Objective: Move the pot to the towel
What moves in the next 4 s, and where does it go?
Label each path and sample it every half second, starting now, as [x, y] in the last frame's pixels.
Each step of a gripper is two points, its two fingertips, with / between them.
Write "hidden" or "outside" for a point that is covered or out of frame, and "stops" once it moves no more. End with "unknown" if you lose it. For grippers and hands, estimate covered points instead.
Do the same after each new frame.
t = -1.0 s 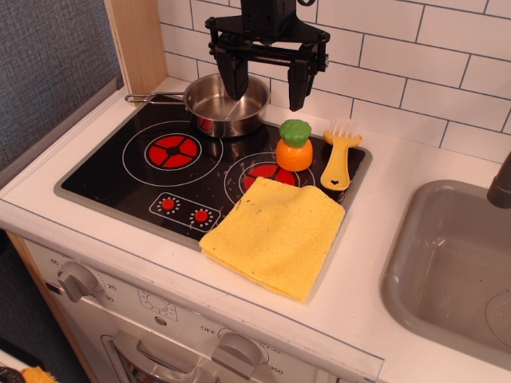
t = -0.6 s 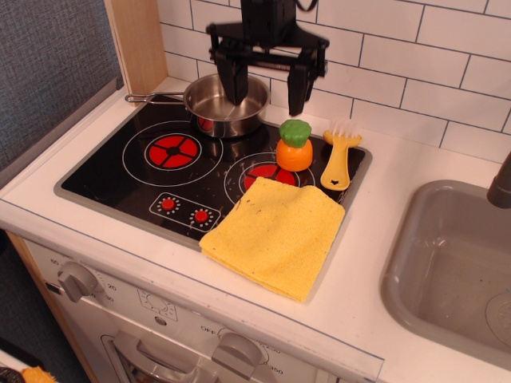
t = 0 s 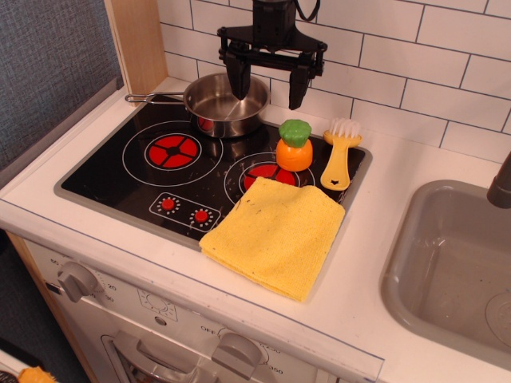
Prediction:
steel pot: [224, 105] [224, 105] [224, 105] [212, 116] [215, 126] [220, 138] [232, 163] [243, 189] [255, 214]
black robot gripper: [240, 99]/[294, 109] [244, 118]/[292, 124] [245, 123]/[272, 128] [250, 131]/[263, 135] [258, 141]/[273, 146] [267, 154]/[282, 160] [274, 178]/[293, 186] [281, 202]/[303, 212] [288, 226]/[314, 239]

